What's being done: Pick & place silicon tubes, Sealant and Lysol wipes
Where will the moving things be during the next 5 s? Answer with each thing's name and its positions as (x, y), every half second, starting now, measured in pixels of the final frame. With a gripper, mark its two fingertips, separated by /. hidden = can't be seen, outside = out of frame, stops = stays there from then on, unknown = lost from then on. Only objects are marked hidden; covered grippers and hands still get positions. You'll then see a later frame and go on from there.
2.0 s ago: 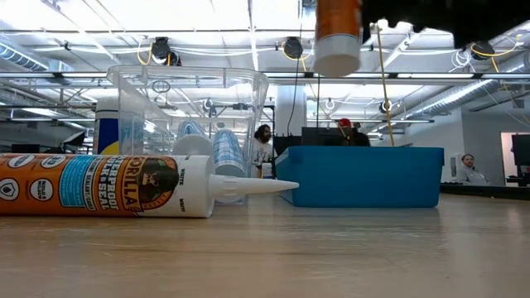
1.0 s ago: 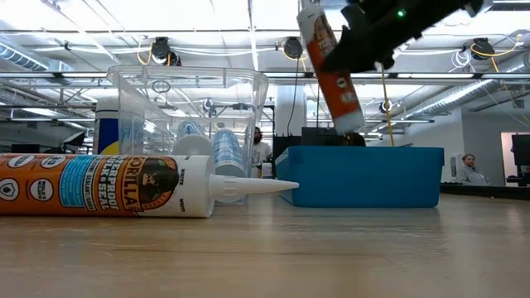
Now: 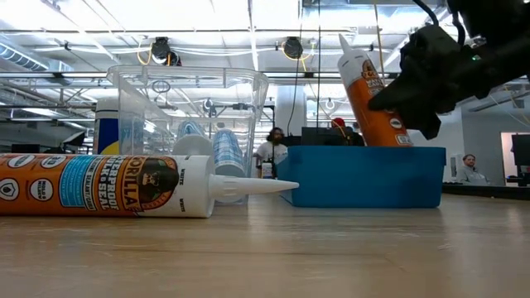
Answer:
robot's left gripper: outside outside outside outside outside outside outside (209, 49)/(191, 16) (185, 71)/(162, 26) (183, 27)/outside (41, 101)/(11, 83)
robot's right gripper: (364, 104)/(366, 119) (369, 106)/(372, 123) (369, 106)/(372, 123) (367, 98)/(369, 115) (371, 75)/(363, 91) (429, 4)/(389, 30) outside outside/(405, 10) outside/(405, 11) outside/(405, 11) outside/(405, 17)

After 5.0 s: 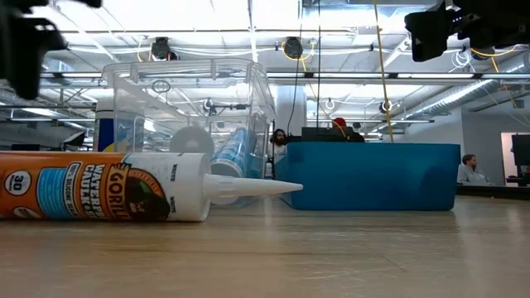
orange Gorilla sealant tube: hidden hidden (142, 183) (155, 152) (179, 75) (240, 21) (298, 2) (315, 12) (318, 12) stops
orange Gorilla sealant tube: (104, 186) (102, 186) (100, 186) (90, 187) (71, 188) (46, 192) (20, 197) (7, 203) (0, 211) (0, 208) (0, 206)
clear plastic bin: (189, 134) (189, 134) (200, 138) stops
blue and white silicone tube: (192, 148) (192, 148) (206, 151) stops
robot's left gripper: (41, 101)/(11, 83) (33, 170)/outside (59, 189)/(40, 202) (42, 198)/(12, 207) (109, 124)/(82, 120) (219, 12)/(212, 5) (296, 11)/outside (305, 27)/(303, 12) (308, 30)/(305, 16) (308, 29)/(305, 15) (307, 36)/(307, 12)
robot's right gripper: outside/(405, 17) outside/(406, 18) outside/(409, 21) outside/(411, 16) outside/(411, 15) outside/(410, 20) (419, 19)/(388, 39) outside/(357, 3) outside outside outside

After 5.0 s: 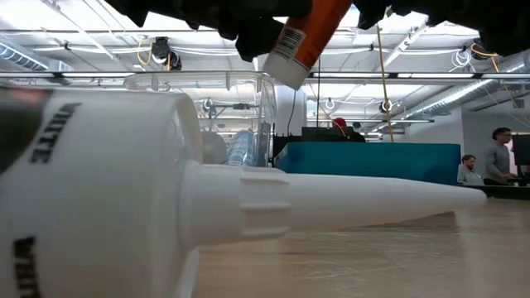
orange Gorilla sealant tube: (320, 12) (354, 38) (354, 84) (338, 94) (328, 132) (318, 169) stops
orange Gorilla sealant tube: (0, 206) (0, 208) (0, 210) (0, 208) (0, 208) (0, 208) (0, 208) (0, 208) (0, 208) (0, 213) (11, 212)
robot's left gripper: (307, 36)/(307, 12) (307, 37)/(307, 12) (307, 35)/(307, 16) (306, 38)/(306, 19) (305, 42)/(304, 23) (304, 43)/(304, 24) (285, 39)/(265, 5) outside outside outside outside
robot's right gripper: outside outside/(341, 17) (339, 67)/(331, 83) (321, 89)/(317, 108) (314, 89)/(316, 107) (309, 82)/(314, 97) (338, 25)/(313, 64) (340, 32)/(315, 69) (340, 34)/(315, 69) stops

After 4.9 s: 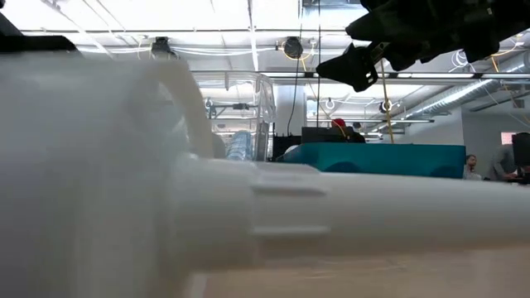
orange Gorilla sealant tube: (0, 217) (55, 193) (73, 188) (75, 183) (108, 126) (150, 56) (192, 0) (235, 0) (278, 0) (290, 0) (293, 0)
robot's left gripper: outside (38, 206)/outside (37, 228)/outside (41, 227)/outside (151, 31)/outside outside (254, 4)/outside outside outside outside outside
robot's right gripper: (340, 36)/(315, 70) (342, 42)/(316, 74) (342, 41)/(316, 74) (341, 42)/(316, 75) (353, 40)/(327, 76) (352, 62)/(334, 87) (350, 31)/(328, 63) (340, 15)/(319, 52) outside outside outside/(272, 9)

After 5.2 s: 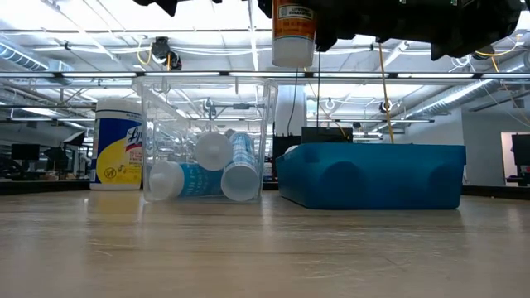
orange Gorilla sealant tube: (295, 0) (320, 4) (361, 60) (358, 79) (355, 99) (333, 147) (341, 170) stops
robot's left gripper: outside outside outside outside outside outside outside outside (165, 45)/(148, 31) (145, 71)/(133, 60) (145, 72)/(132, 62)
robot's right gripper: outside/(272, 12) (306, 16)/(300, 32) (348, 84)/(345, 100) (346, 107)/(343, 123) (345, 128)/(344, 142) (342, 96)/(338, 128) (370, 1)/(342, 48) outside/(393, 25) (427, 21)/(396, 51) (422, 45)/(402, 68) (428, 58)/(405, 74)

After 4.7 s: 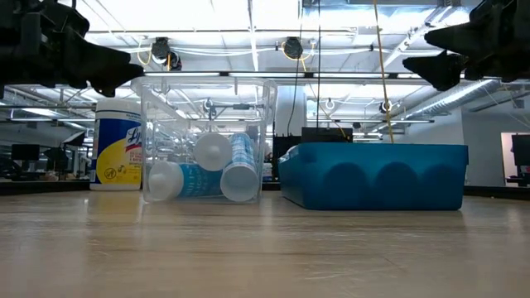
robot's right gripper: (424, 55)/(403, 73) (428, 76)/(405, 88) stops

